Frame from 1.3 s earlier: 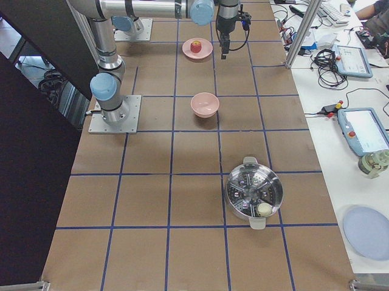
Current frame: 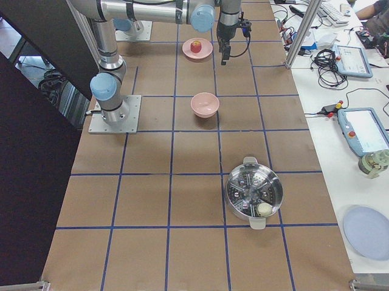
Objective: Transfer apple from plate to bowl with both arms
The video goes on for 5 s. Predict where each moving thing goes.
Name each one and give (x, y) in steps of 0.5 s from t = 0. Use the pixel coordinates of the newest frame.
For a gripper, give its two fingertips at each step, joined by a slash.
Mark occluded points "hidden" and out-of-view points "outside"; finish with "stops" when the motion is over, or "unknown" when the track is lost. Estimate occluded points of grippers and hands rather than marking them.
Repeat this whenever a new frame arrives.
red and yellow apple: (196, 47) (196, 47) (196, 47) (196, 47) hidden hidden hidden hidden (200, 49) (200, 55) (200, 67)
pink bowl: (205, 105) (205, 105) (205, 105) (205, 105) (205, 94) (206, 82) (206, 71) (205, 73) (203, 75) stops
left gripper: outside outside outside (198, 49)/(198, 44) (199, 44)/(199, 39) (201, 38)/(201, 34) (203, 33)/(203, 29) (202, 40)/(202, 36) (202, 47)/(202, 43) (202, 57)/(200, 53) (204, 69)/(199, 64)
right gripper: (224, 65)/(223, 60) (218, 82)/(218, 77) (213, 99)/(213, 95) (208, 117)/(208, 112) (207, 106)/(207, 102) (206, 93)/(207, 90) (206, 81)/(206, 79) (210, 79)/(211, 76) (215, 78)/(215, 73) stops

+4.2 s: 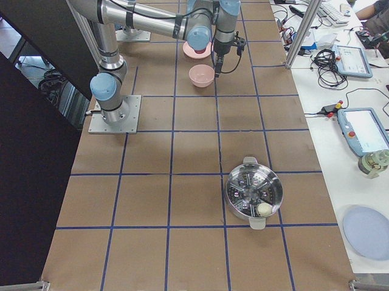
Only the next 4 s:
red and yellow apple: (200, 49) (200, 61) (199, 73) (200, 76) stops
left gripper: (201, 50)/(201, 46) (203, 62)/(200, 58) (204, 74)/(198, 69) outside outside outside outside outside outside
right gripper: (217, 77)/(216, 72) (217, 77)/(217, 71) (217, 76)/(217, 70) (217, 72)/(217, 66) (217, 67)/(217, 61) (217, 61)/(217, 56) (217, 56)/(217, 52) stops

